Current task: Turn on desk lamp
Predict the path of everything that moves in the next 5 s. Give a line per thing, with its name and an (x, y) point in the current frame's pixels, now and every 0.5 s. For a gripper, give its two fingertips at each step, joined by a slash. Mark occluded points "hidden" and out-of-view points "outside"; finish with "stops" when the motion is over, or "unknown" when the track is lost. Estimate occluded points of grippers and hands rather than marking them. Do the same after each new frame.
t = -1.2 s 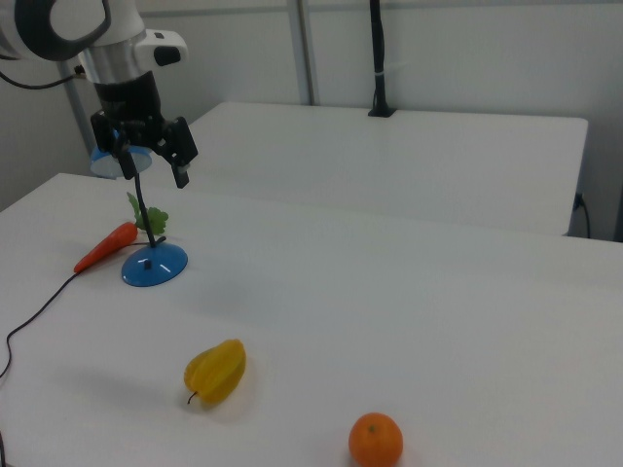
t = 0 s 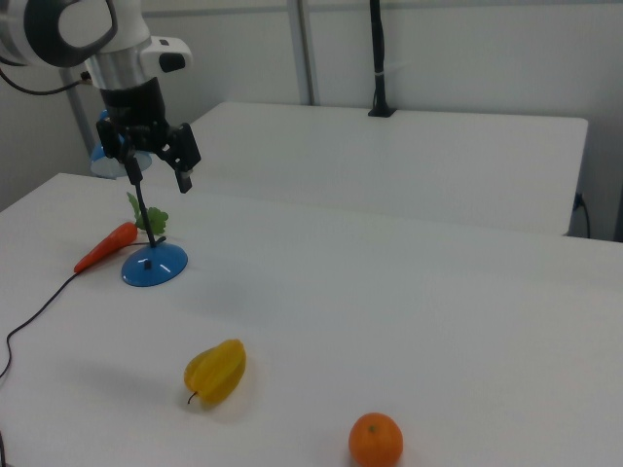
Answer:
black robot gripper: (136, 182)/(186, 191) (146, 193)/(171, 197) (154, 205)/(159, 205) (155, 219)/(160, 219) (155, 231)/(161, 231) (152, 241)/(157, 241) (148, 248)/(153, 248) (143, 254)/(148, 254) (143, 258)/(148, 258) (144, 260)/(149, 260) (145, 263)/(150, 263)

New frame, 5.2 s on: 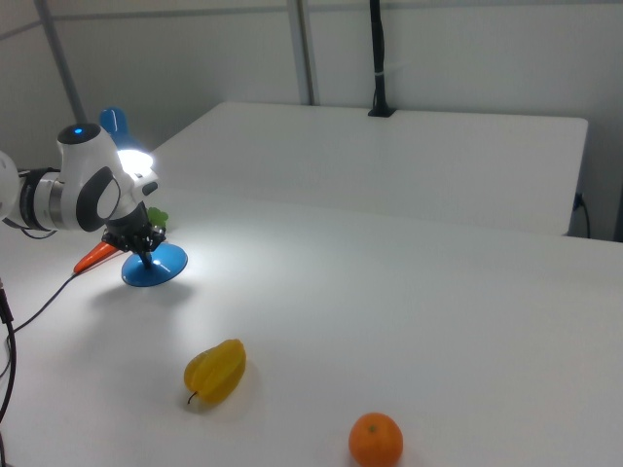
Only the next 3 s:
black robot gripper: (145, 264)/(150, 264) (141, 260)/(146, 260) (130, 251)/(146, 252) (106, 233)/(151, 237) (117, 206)/(168, 212) (130, 179)/(185, 186) (145, 173)/(198, 181)

